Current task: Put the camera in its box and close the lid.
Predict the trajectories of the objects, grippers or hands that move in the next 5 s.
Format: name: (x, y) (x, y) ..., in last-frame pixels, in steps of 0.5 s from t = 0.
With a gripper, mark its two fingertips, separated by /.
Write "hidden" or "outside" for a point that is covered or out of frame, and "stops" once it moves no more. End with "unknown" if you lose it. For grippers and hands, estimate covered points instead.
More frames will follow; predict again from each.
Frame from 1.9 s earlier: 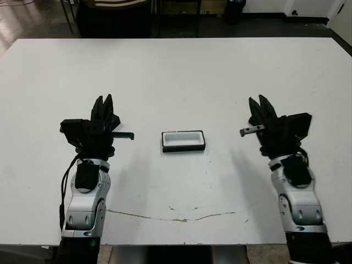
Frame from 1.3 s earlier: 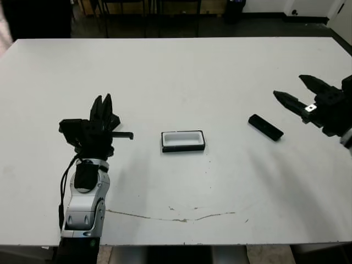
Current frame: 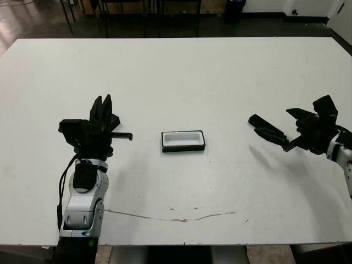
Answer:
small black camera: (266, 127) (266, 127) (265, 127) (265, 128) (259, 129) (249, 102) (205, 106) (190, 128) (191, 131) stops
right gripper: (254, 129)/(286, 110) (250, 135)/(281, 116) (249, 138)/(276, 121) (259, 134)/(272, 127) (256, 136)/(266, 125) (246, 111)/(256, 98) (206, 115)/(212, 99) (193, 135)/(195, 119) (194, 138)/(196, 122) stops

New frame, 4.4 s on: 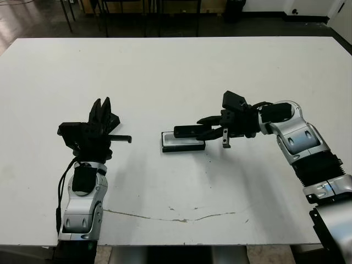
small black camera: (193, 131) (193, 132) (192, 133) (191, 136) (184, 137) stops
left gripper: (100, 98)/(108, 97) (100, 99)/(108, 98) (100, 100)/(108, 98) (100, 100)/(108, 98) (101, 100)/(110, 98) (101, 101)/(109, 99) (100, 102)/(108, 100) (99, 102)/(107, 100) (92, 96)/(109, 102) (85, 89)/(111, 105) (78, 83)/(113, 107)
right gripper: (196, 138)/(197, 122) (196, 139)/(196, 123) (196, 140)/(195, 124) (196, 143)/(194, 127) (189, 144)/(186, 128) (185, 144)/(183, 127) (201, 142)/(193, 115) (208, 134)/(207, 84) (220, 124)/(222, 89) (232, 115)/(237, 94) (245, 105)/(252, 99)

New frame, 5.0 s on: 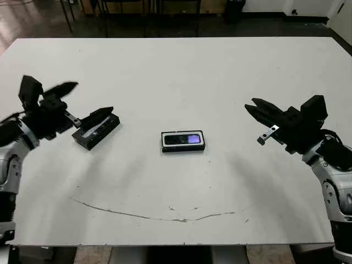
black box lid: (96, 130) (96, 130) (96, 130) (96, 130) (98, 130) (104, 129) (126, 106) (152, 109) (160, 118) (163, 122) (166, 127)
left gripper: (78, 83)/(113, 107) (74, 100)/(107, 118) (75, 106)/(106, 129) (77, 117)/(108, 140) (77, 119)/(106, 139) (91, 122)/(112, 139) (114, 100)/(132, 121) (142, 100)/(153, 123) (152, 108)/(160, 131) (154, 112)/(161, 133) (158, 118)/(164, 138)

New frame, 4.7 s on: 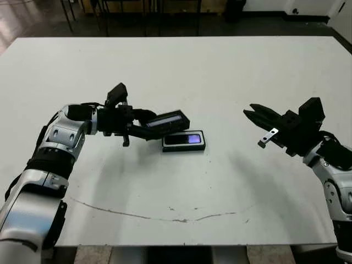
black box lid: (164, 125) (168, 129) (170, 132) (172, 134) (176, 135) (180, 135) (185, 136) (187, 140) stops
left gripper: (156, 115)/(163, 135) (159, 120)/(165, 140) (162, 125)/(166, 146) (162, 128)/(166, 150) (166, 128)/(168, 152) (170, 129)/(173, 153) (174, 129)/(178, 153) (177, 132)/(179, 156) (178, 131)/(179, 157) (174, 126)/(178, 154) (152, 103)/(169, 130)

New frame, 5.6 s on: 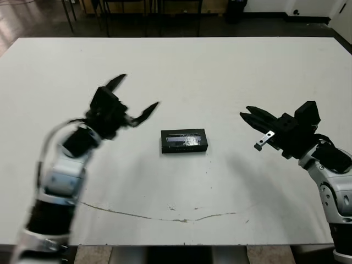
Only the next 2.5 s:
left gripper: (126, 74)/(159, 102) (175, 87)/(188, 91) (179, 125)/(186, 126) (183, 135)/(190, 137) (143, 111)/(150, 112) (102, 87)/(110, 86)
right gripper: (240, 113)/(246, 107) (231, 109)/(238, 104) (232, 107)/(239, 102) (233, 107)/(239, 102) (232, 100)/(239, 96) (231, 93)/(239, 90)

